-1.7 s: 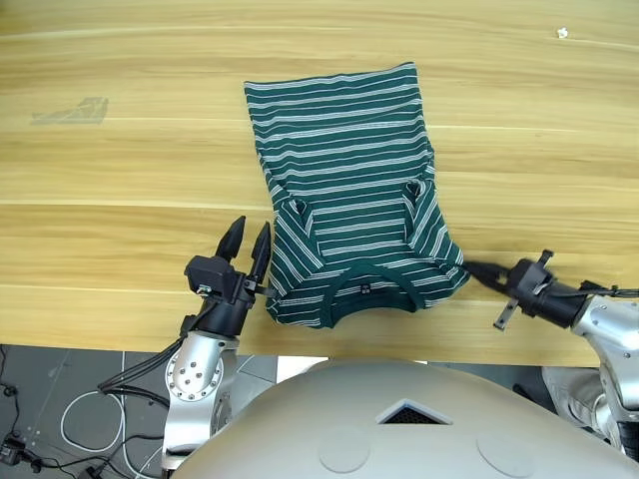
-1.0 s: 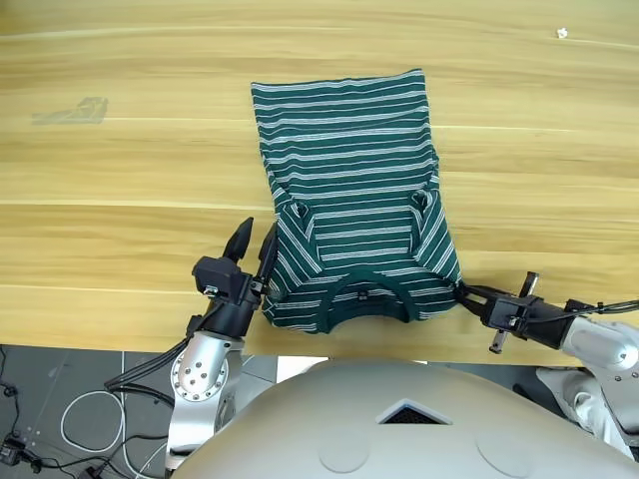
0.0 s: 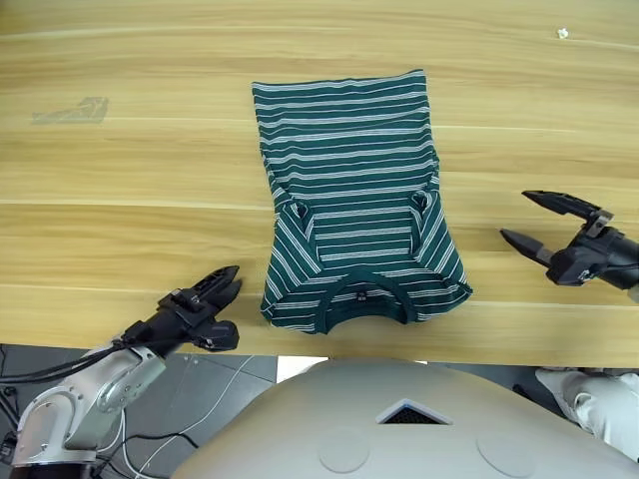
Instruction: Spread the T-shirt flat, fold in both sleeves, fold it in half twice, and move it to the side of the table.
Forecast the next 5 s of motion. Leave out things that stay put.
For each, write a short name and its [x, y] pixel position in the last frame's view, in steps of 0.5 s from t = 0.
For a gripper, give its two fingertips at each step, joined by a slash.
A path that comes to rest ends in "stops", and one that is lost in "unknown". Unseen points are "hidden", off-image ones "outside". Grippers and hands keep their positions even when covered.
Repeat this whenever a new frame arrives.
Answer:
green striped T-shirt: [352, 203] [352, 203] [352, 203] [352, 203] [352, 203] [347, 209] [349, 195] [352, 175] [355, 161] [362, 161] [366, 157]
left gripper: [239, 266]/[242, 280] [265, 276]/[263, 290] [286, 283]/[281, 295] [287, 287]/[284, 292] [268, 291]/[267, 296] [221, 296]/[222, 301] [221, 236]/[222, 240] [232, 160]/[234, 164] [246, 106]/[252, 112] [242, 113]/[265, 133] [192, 59]/[237, 92]
right gripper: [522, 193]/[500, 231] [472, 243]/[467, 272] [444, 259]/[448, 285] [441, 272]/[445, 279] [445, 267]/[448, 274] [475, 285]/[472, 293] [476, 229]/[472, 236] [470, 154]/[467, 161] [466, 101]/[461, 110] [486, 100]/[463, 125] [483, 63]/[452, 101]

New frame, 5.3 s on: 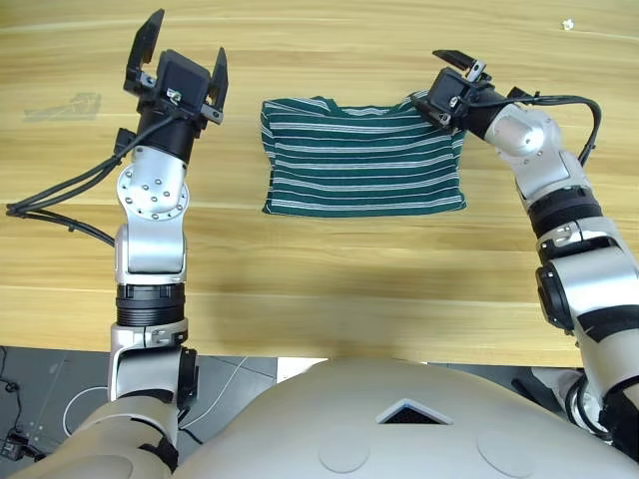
green striped T-shirt: [366, 157] [423, 143] [425, 163] [410, 177] [403, 183] [403, 183] [403, 183] [403, 183] [402, 180] [393, 199] [386, 245]
left gripper: [163, 9]/[222, 47] [189, 24]/[246, 62] [201, 35]/[257, 73] [230, 103]/[275, 136] [278, 185]/[296, 217] [330, 232]/[326, 259] [354, 240]/[347, 261] [362, 245]/[358, 258] [350, 243]/[348, 248] [331, 262]/[330, 267] [308, 323]/[307, 329]
right gripper: [432, 52]/[410, 97] [497, 78]/[470, 112] [478, 169]/[488, 205] [440, 198]/[440, 244] [471, 201]/[460, 244] [473, 228]/[467, 259] [443, 236]/[450, 262] [432, 228]/[443, 246] [431, 232]/[438, 240] [421, 253]/[428, 260] [437, 280]/[441, 288]

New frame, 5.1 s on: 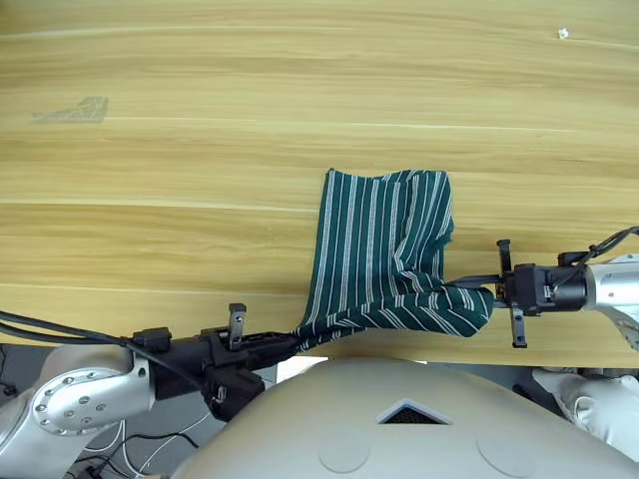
green striped T-shirt: [385, 255] [394, 225] [397, 198] [389, 185] [359, 171] [356, 171] [356, 171] [426, 172] [513, 174] [600, 175] [620, 177]
left gripper: [302, 338]/[301, 344] [332, 228]/[332, 234] [336, 191]/[336, 196] [319, 172]/[320, 176] [290, 135]/[294, 139] [279, 114]/[301, 139] [195, 66]/[253, 96] [168, 69]/[239, 96] [154, 85]/[233, 105] [140, 102]/[228, 115] [159, 75]/[251, 80]
right gripper: [444, 284]/[447, 292] [452, 207]/[452, 215] [439, 165]/[437, 174] [444, 106]/[427, 134] [450, 71]/[424, 105] [431, 89]/[409, 124] [368, 94]/[355, 138] outside outside outside [571, 61]/[514, 65]

